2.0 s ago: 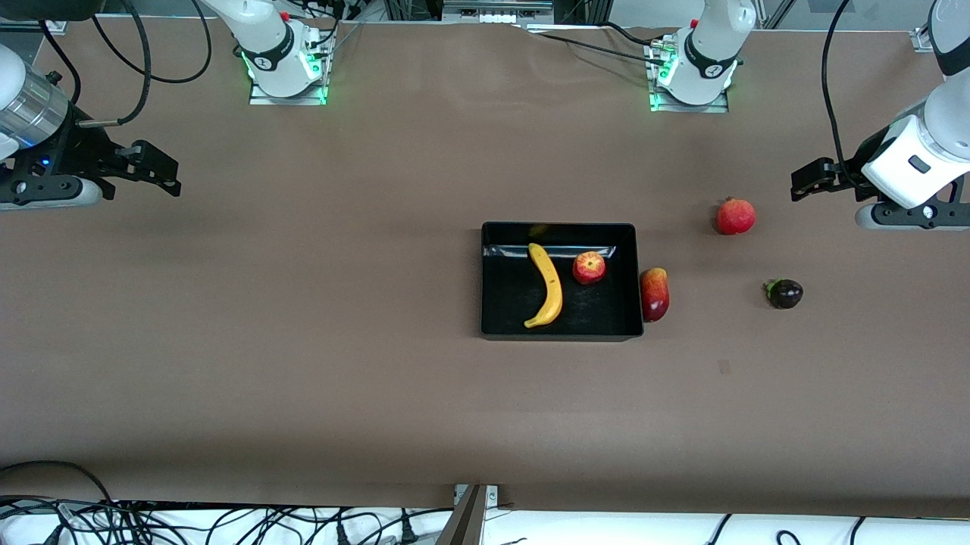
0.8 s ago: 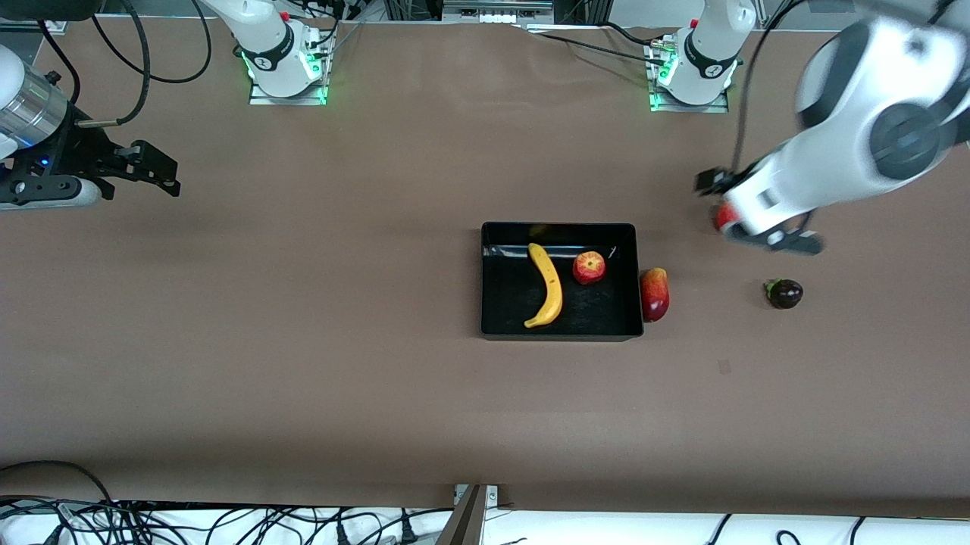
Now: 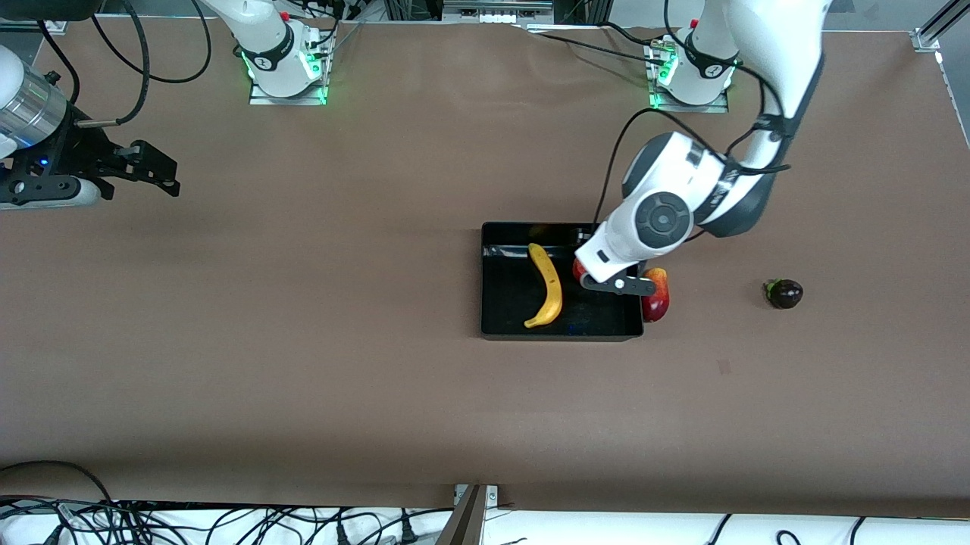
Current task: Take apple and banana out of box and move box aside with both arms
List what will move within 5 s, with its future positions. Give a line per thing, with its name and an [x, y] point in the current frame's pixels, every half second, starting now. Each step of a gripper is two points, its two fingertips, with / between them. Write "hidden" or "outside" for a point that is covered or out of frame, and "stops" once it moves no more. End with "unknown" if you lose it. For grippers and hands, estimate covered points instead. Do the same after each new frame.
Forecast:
small red-yellow apple: [590, 268] hidden hidden hidden hidden [709, 269] hidden [691, 256] hidden [691, 256] [691, 256]
robot's left gripper: [582, 243]/[626, 248] [575, 255]/[615, 260] [573, 254]/[606, 258] [579, 255]/[604, 257] [632, 249]/[662, 249] [705, 247]/[734, 249] [680, 244]/[706, 247] [675, 244]/[716, 249] [611, 260]/[657, 269] [534, 278]/[575, 281] [534, 282]/[564, 284]

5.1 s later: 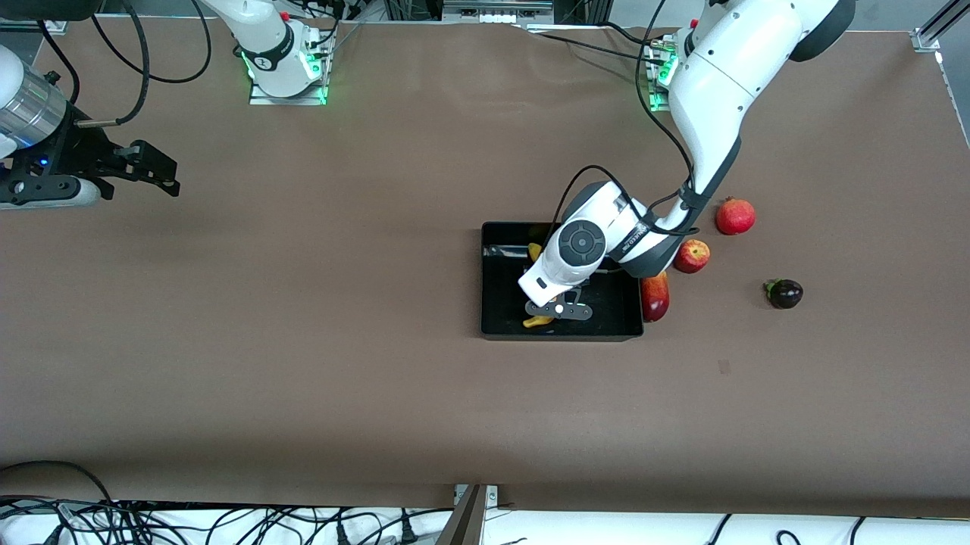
yellow banana: [547, 286] [564, 282] [633, 284] [717, 298] [737, 311] [729, 307] stops
black plastic box: [561, 282] [560, 279] [559, 277] [559, 277] [559, 277] [559, 277] [559, 277] [559, 277] [552, 282] [510, 297] [408, 305]
robot's left gripper: [538, 282]/[560, 284] [548, 284]/[562, 285] [626, 270]/[644, 270] [746, 301]/[763, 304] [733, 310]/[748, 314] [724, 307]/[764, 319] [756, 274]/[811, 288] [802, 224]/[863, 226] [809, 201]/[870, 200] [805, 193]/[867, 192] [802, 192]/[864, 191]
robot's right gripper: [115, 194]/[175, 191] [115, 194]/[175, 191] [115, 198]/[175, 196] [175, 209]/[232, 198] [305, 233]/[354, 226] [423, 240]/[466, 240] [464, 243]/[505, 243] [471, 255]/[487, 255] [480, 258]/[481, 258] [434, 272]/[435, 272] [321, 288]/[323, 287]

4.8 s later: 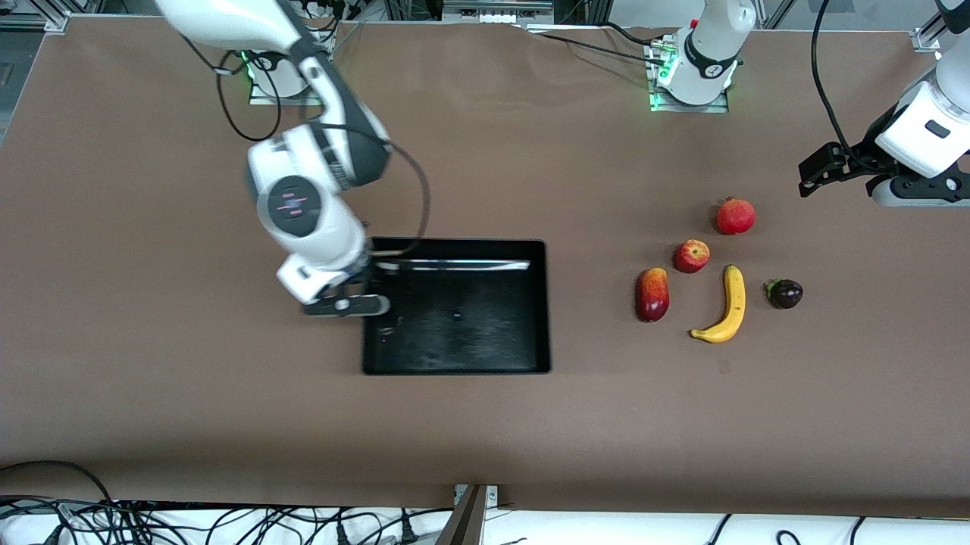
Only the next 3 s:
black plastic box: [456, 306] [345, 304] [297, 295] [287, 288] stops
robot's right gripper: [369, 281]/[371, 281] [262, 289]/[263, 289] [214, 283]/[215, 282] [223, 272]/[224, 272] [207, 272]/[224, 271] [138, 248]/[188, 241] [100, 211]/[157, 203]

